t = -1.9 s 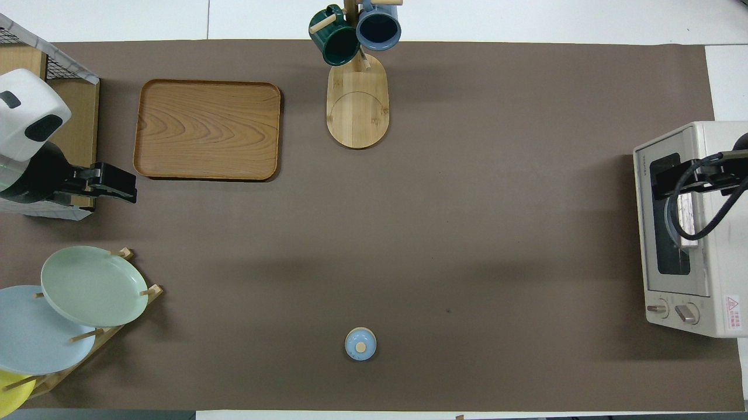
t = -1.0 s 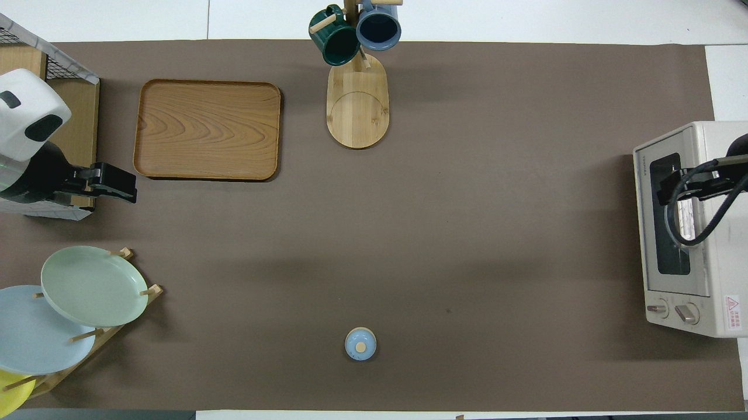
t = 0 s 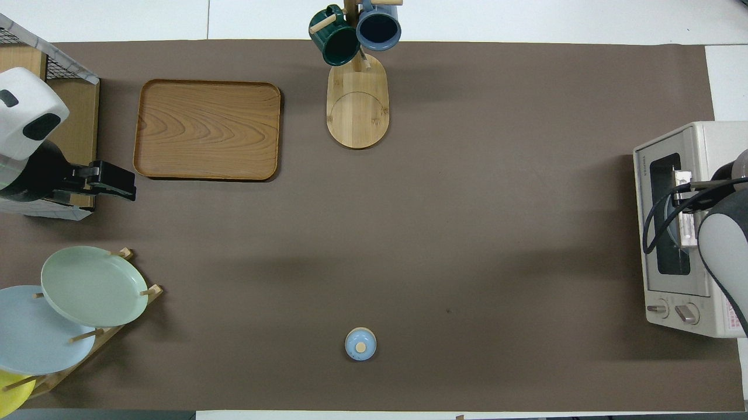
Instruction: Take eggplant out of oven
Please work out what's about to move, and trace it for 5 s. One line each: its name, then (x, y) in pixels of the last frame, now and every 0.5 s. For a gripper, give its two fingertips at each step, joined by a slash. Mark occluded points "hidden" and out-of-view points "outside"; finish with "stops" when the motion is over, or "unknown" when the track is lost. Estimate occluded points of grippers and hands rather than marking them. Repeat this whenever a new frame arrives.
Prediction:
toaster oven door: (673, 212) (672, 212) (661, 211) (640, 213) (616, 216) (607, 219) stops
robot's left gripper: (127, 192)/(65, 195) (123, 158)/(63, 163) (145, 134)/(92, 139) (162, 134)/(111, 138) (164, 134)/(114, 138) (169, 132)/(119, 137) (179, 129)/(130, 134) (182, 132)/(135, 137) (194, 134)/(147, 138) stops
robot's right gripper: (687, 206)/(687, 206) (689, 213)/(689, 213) (684, 214)/(683, 215) (617, 217)/(616, 217) (573, 215)/(572, 215) (556, 214)/(556, 214) (556, 208)/(553, 208) (617, 207)/(579, 209) (619, 214)/(589, 216) (616, 220)/(611, 221) (584, 219)/(583, 220)

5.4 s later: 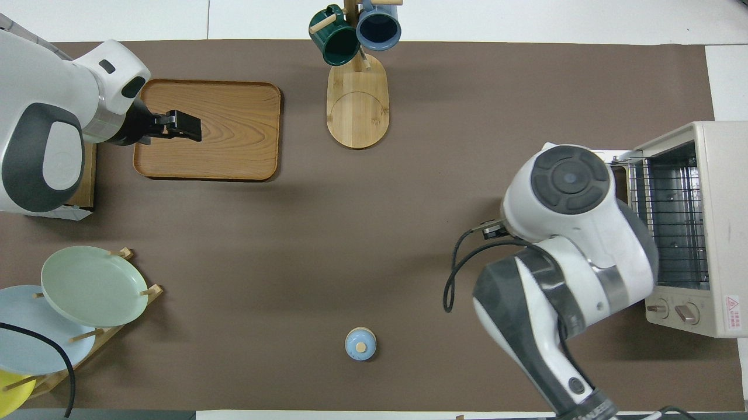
toaster oven door: (607, 219) (607, 219) (607, 219) (607, 219) (607, 219) (607, 219) (607, 219) (607, 219) (607, 219) (611, 218) (642, 213)
light blue plate: hidden hidden (410, 237) (364, 231) (347, 241) stops
purple eggplant: hidden hidden (423, 230) (379, 227) (349, 244) (345, 244) (345, 244) (345, 244) (345, 244) (345, 244) (335, 231)
robot's left gripper: (194, 133)/(146, 137) (186, 121)/(138, 127) (183, 121)/(135, 127) (185, 121)/(138, 127) (187, 120)/(140, 127) (210, 120)/(164, 133) (306, 158)/(260, 173) (352, 213)/(309, 221) (362, 229)/(322, 237) (358, 234)/(331, 240) (348, 230)/(335, 233)
robot's right gripper: (514, 227)/(513, 228) (426, 249)/(425, 250) (353, 250)/(352, 250) (322, 240)/(321, 240) (318, 241)/(295, 244) (420, 199)/(416, 200) (509, 204)/(509, 204) (535, 212)/(534, 212) (552, 212)/(551, 212) (570, 209)/(569, 209) (626, 202)/(625, 202)

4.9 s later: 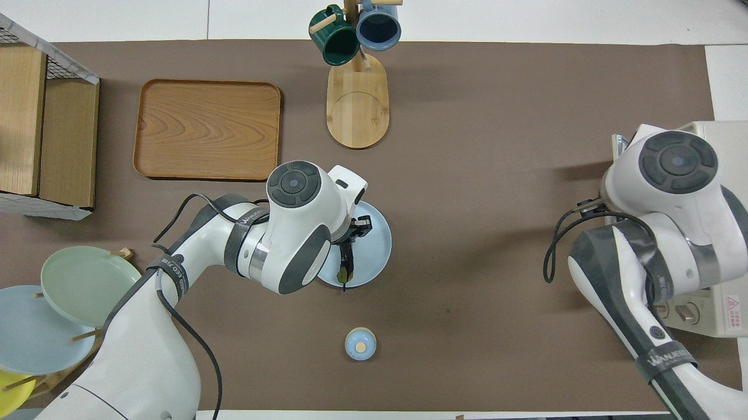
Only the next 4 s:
toaster oven door: (629, 213) (666, 212) (673, 212) stops
purple eggplant: (345, 243) (285, 192) (213, 140) (202, 121) (206, 120) stops
robot's left gripper: (351, 235)/(338, 238) (291, 173)/(277, 177) (209, 124)/(195, 127) (206, 111)/(193, 114) (212, 110)/(193, 114) (194, 84)/(150, 93) (128, 112)/(69, 124) (136, 191)/(75, 200) (132, 207)/(69, 215)
robot's right gripper: (606, 204)/(605, 204) (683, 201)/(683, 201) (702, 201)/(702, 202) (685, 206)/(672, 209) (715, 198)/(658, 209) (713, 199)/(653, 207) (691, 195)/(632, 198) stops

